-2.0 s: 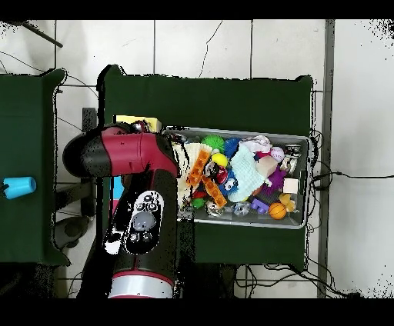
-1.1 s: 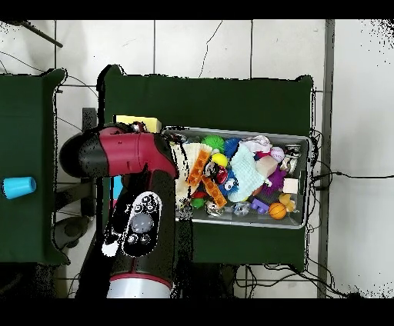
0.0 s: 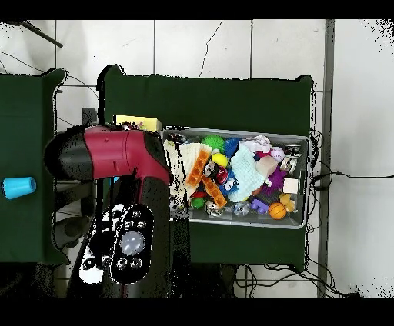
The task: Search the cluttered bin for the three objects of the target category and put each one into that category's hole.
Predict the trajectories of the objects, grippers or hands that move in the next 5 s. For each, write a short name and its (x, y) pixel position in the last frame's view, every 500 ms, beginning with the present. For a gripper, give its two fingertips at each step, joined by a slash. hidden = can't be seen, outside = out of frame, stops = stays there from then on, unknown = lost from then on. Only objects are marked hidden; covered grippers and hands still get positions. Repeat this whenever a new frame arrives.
small colorful wrapped candy: (129, 128) (129, 128) (135, 127) (141, 129) (140, 129) (138, 129) stops
gripper: (127, 128)/(127, 128) (127, 127)/(127, 127) (134, 126)/(134, 126) (143, 129)/(143, 129) (140, 129)/(140, 129) (138, 131)/(138, 131) (139, 131)/(139, 131) (140, 132)/(140, 132) (141, 132)/(141, 132) (139, 130)/(139, 130) (140, 128)/(140, 128)

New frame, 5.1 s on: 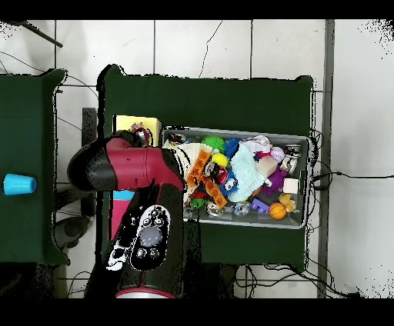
small colorful wrapped candy: (137, 129) (138, 130) (139, 132) (136, 137) stops
gripper: (140, 128)/(140, 128) (142, 133)/(142, 133) (143, 134)/(143, 134) (138, 137)/(138, 137) (137, 138)/(137, 138) (138, 137)/(138, 137) (138, 138)/(138, 138) (135, 146)/(135, 146) (130, 146)/(130, 146) (138, 139)/(138, 139) (173, 137)/(173, 137)

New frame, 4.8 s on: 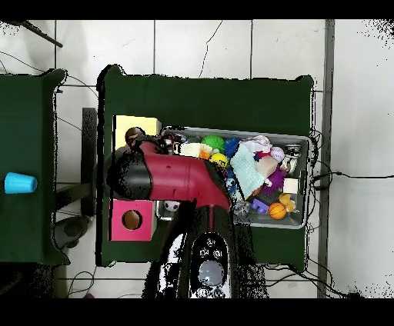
blue plastic cup: (20, 183) (20, 183) (20, 183) (20, 183) (21, 182) (21, 182) (20, 181) (7, 178) hidden hidden hidden
gripper: (153, 136)/(153, 136) (184, 142)/(184, 142) (194, 159)/(194, 159) (204, 171)/(204, 171) (215, 173)/(215, 173) (213, 168)/(213, 168) (208, 170)/(208, 170) (214, 162)/(214, 162) (224, 148)/(224, 148) (225, 145)/(225, 145) (223, 143)/(229, 142)

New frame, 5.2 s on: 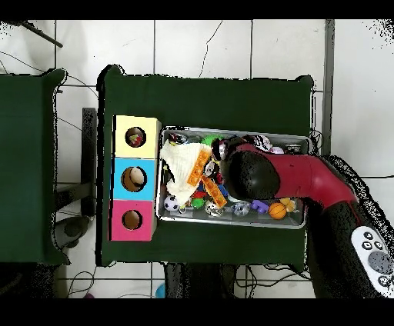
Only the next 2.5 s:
gripper: (223, 138)/(237, 135) (236, 131)/(250, 129) (247, 130)/(260, 128) (238, 128)/(251, 124) (230, 131)/(242, 126) (241, 134)/(253, 130)

